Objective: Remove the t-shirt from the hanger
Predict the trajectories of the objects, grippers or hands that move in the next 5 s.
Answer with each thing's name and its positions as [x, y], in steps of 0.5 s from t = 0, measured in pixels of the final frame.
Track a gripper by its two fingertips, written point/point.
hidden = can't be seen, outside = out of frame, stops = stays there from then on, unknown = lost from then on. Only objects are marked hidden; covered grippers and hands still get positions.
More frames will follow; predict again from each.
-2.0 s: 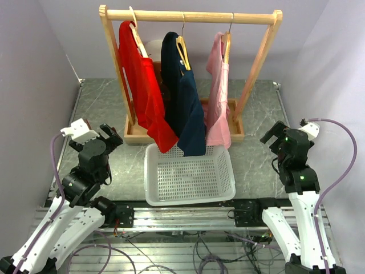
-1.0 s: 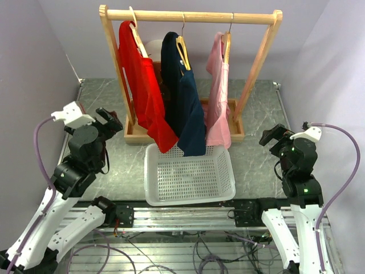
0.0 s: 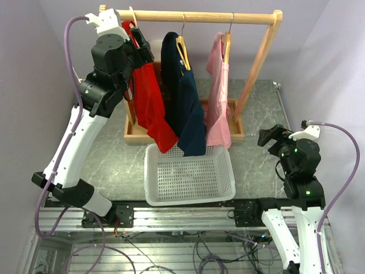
red t-shirt: [146, 90] [146, 90] [146, 90] [146, 91] [147, 92] [147, 92] [143, 88] [141, 90] [141, 88] [143, 83] [138, 97]
cream plastic hanger: [139, 42] [139, 42] [139, 42] [139, 43] [139, 43] [138, 43] [136, 41] [133, 44] [134, 42] [135, 38] [130, 55]
robot's left gripper: [130, 50]/[150, 44] [134, 48]/[154, 43] [134, 44]/[151, 39] [131, 40]/[142, 36] [137, 41]/[143, 39] [141, 39]/[143, 38] [138, 38]/[140, 38] [135, 45]/[137, 45] [138, 41]/[140, 41] [140, 35]/[142, 35] [132, 51]/[134, 51]
robot's right gripper: [261, 130]/[280, 137] [261, 130]/[279, 137] [259, 131]/[277, 138] [258, 131]/[275, 138] [257, 131]/[274, 138] [256, 132]/[273, 139] [255, 133]/[272, 139] [255, 133]/[272, 139] stops

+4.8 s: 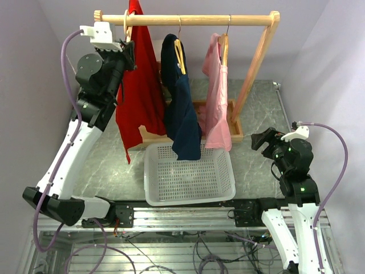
red t-shirt: [139, 86] [136, 118] [130, 131] [130, 138] [130, 143] [130, 147] stops
cream plastic hanger: [129, 42] [132, 78] [125, 97] [126, 111] [131, 117] [137, 123] [126, 122] [126, 120] [128, 119] [129, 122] [128, 124]
robot's left gripper: [131, 41]/[133, 42] [136, 78]/[137, 78] [128, 94]/[129, 94] [129, 111]/[131, 112] [139, 117]/[140, 118] [142, 121]/[143, 122] [128, 121]/[129, 122] [128, 118]/[130, 118] [131, 118]/[132, 118] [131, 120]/[132, 121] [130, 124]/[131, 125]
robot's right gripper: [253, 135]/[269, 141] [253, 133]/[270, 139] [256, 106]/[272, 108] [257, 63]/[273, 61] [251, 30]/[274, 30] [180, 70]/[204, 58] [154, 106]/[176, 92] [146, 109]/[167, 98] [143, 106]/[159, 97] [162, 93]/[163, 93] [176, 82]/[177, 82]

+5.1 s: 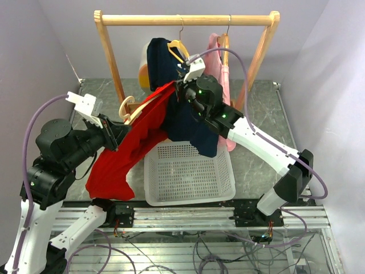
red t-shirt: [127, 146] [126, 149] [125, 153] [128, 153] [137, 148] [138, 148] [139, 147] [141, 148] [144, 150] [158, 143] [176, 136]
cream plastic hanger: [128, 124] [127, 124] [126, 124] [126, 118] [136, 103] [138, 99] [141, 95] [137, 95] [132, 96] [129, 97] [133, 101]
robot's left gripper: [128, 125]/[130, 125] [126, 126]/[127, 126] [124, 127]/[126, 128] [124, 117]/[125, 118] [137, 100]/[139, 100] [140, 96]/[141, 96] [141, 94]/[142, 94] [135, 91]/[137, 91] [130, 91]/[132, 91] [130, 92]/[131, 92] [134, 94]/[136, 93]
robot's right gripper: [175, 82]/[175, 82] [173, 83]/[173, 83] [168, 99]/[169, 98] [169, 110]/[170, 109] [162, 119]/[177, 108] [142, 138]/[151, 122] [140, 140]/[143, 133] [139, 156]/[139, 155] [139, 170]/[139, 169] [179, 98]/[179, 97] [193, 94]/[193, 93]

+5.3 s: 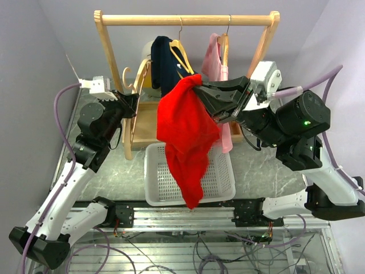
red t-shirt: [186, 132] [180, 156] [178, 167] stops
cream plastic hanger: [135, 103] [134, 100] [133, 96] [130, 83] [127, 69] [127, 60] [126, 56] [126, 59] [124, 59] [122, 56] [122, 55]
robot's left gripper: [136, 94]/[137, 94] [136, 94]/[138, 94] [135, 86]/[137, 85] [133, 70]/[134, 69] [128, 51]/[130, 51] [130, 38]/[132, 38] [122, 45]/[130, 43] [111, 49]/[127, 46] [140, 51]/[155, 55] [175, 55]/[190, 58] [175, 49]/[190, 51]
robot's right gripper: [190, 82]/[190, 81] [185, 124]/[186, 123] [176, 156]/[184, 149] [174, 165]/[189, 147] [170, 172]/[182, 152] [167, 176]/[178, 156] [166, 176]/[177, 156] [170, 168]/[184, 148] [193, 116]/[194, 116] [197, 91]/[197, 90] [200, 78]/[200, 78]

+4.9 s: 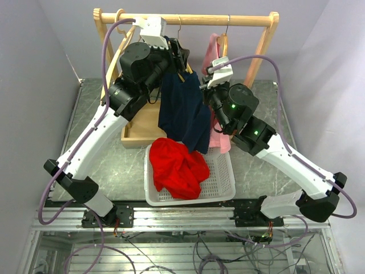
navy t-shirt: [181, 98] [181, 98] [181, 97] [177, 93] [170, 95] [161, 112] [161, 120] [160, 128] [160, 131] [160, 130] [162, 129]
wooden hanger with metal hook: [179, 54] [180, 53] [181, 51] [174, 48] [162, 52] [152, 76] [155, 86] [157, 96] [157, 101] [156, 105] [155, 110]
robot's left gripper: [175, 49]/[190, 51] [181, 54]/[195, 56] [182, 55]/[182, 55] [175, 49]/[175, 49] [166, 57]/[166, 57] [153, 84]/[153, 84] [156, 99]/[156, 99] [158, 100]/[158, 100] [158, 102]/[158, 102] [158, 109]/[158, 109] [150, 122]/[150, 122]
robot's right gripper: [203, 77]/[203, 77] [191, 83]/[192, 82] [192, 88]/[193, 88] [195, 93]/[196, 93] [197, 96]/[197, 96] [180, 94]/[198, 86] [165, 91]/[182, 82] [168, 97]/[182, 91] [171, 93]/[173, 92] [187, 79]/[187, 79] [197, 74]/[197, 74]

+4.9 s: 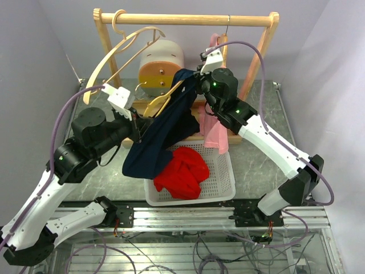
navy t-shirt: [163, 128] [161, 133] [160, 141] [160, 144] [160, 145] [160, 145] [163, 143] [168, 140] [165, 143] [163, 145] [163, 144]
wooden hanger with metal hook: [155, 109] [155, 114] [158, 119] [161, 122] [161, 123] [162, 123] [165, 124] [169, 125] [171, 121] [171, 115] [171, 101]
robot's left gripper: [153, 120]/[153, 120] [149, 127]/[149, 127] [151, 130]/[151, 130] [154, 133]/[155, 133] [155, 134]/[155, 134] [155, 135]/[155, 135] [156, 136]/[156, 136] [160, 144]/[160, 144] [159, 145]/[159, 145] [157, 132]/[157, 132] [160, 114]/[161, 114]
robot's right gripper: [198, 73]/[198, 73] [197, 76]/[198, 76] [202, 90]/[202, 90] [188, 104]/[199, 99] [178, 113]/[190, 107] [189, 107]/[195, 105] [197, 100]/[198, 100] [209, 88]/[209, 88] [212, 98]/[212, 98] [206, 111]/[207, 111] [179, 127]/[180, 126]

